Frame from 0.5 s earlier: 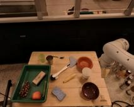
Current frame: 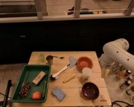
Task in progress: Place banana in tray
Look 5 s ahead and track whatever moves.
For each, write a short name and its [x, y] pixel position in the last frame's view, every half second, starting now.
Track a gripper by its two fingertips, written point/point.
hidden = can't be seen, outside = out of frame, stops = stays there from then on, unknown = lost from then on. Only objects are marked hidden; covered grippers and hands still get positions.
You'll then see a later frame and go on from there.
robot's right gripper: [103, 77]/[99, 62] [104, 77]/[100, 62] [103, 77]/[99, 62] [97, 77]/[93, 62] [94, 76]/[90, 62] [91, 76]/[87, 62] [88, 75]/[84, 62] [85, 75]/[81, 62] [81, 76]/[77, 62] [79, 77]/[74, 64] [76, 79]/[72, 66]

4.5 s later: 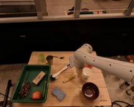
robot's right gripper: [79, 77]/[74, 64] [76, 79]/[72, 66] [74, 82]/[69, 69] [72, 83]/[67, 70] [71, 84]/[67, 72] [71, 85]/[67, 72] [72, 85]/[67, 73] [72, 85]/[67, 73] [71, 85]/[67, 72] [71, 84]/[67, 73] [70, 83]/[67, 74]

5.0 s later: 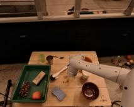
yellow banana: [70, 78] [67, 78] [63, 78] [60, 79] [57, 79] [54, 79] [51, 79] [48, 79] [45, 79] [42, 79] [39, 79]
robot's right gripper: [70, 83]/[67, 74] [70, 82]/[68, 75] [70, 79]/[69, 78] [70, 77]/[70, 76] [69, 74]/[69, 73] [65, 73]/[65, 71] [61, 72]/[61, 71] [56, 74]/[55, 72] [48, 77]/[47, 75] [42, 79]/[41, 77] [37, 80]/[36, 79]

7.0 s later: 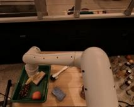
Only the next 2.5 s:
yellow banana: [32, 78] [32, 78] [32, 78] [31, 78] [31, 80] [30, 82]
robot's right gripper: [31, 79]/[29, 78] [30, 79]/[29, 77] [31, 79]/[28, 76] [34, 82]/[25, 74] [35, 83]/[24, 73] [35, 82]/[24, 73]

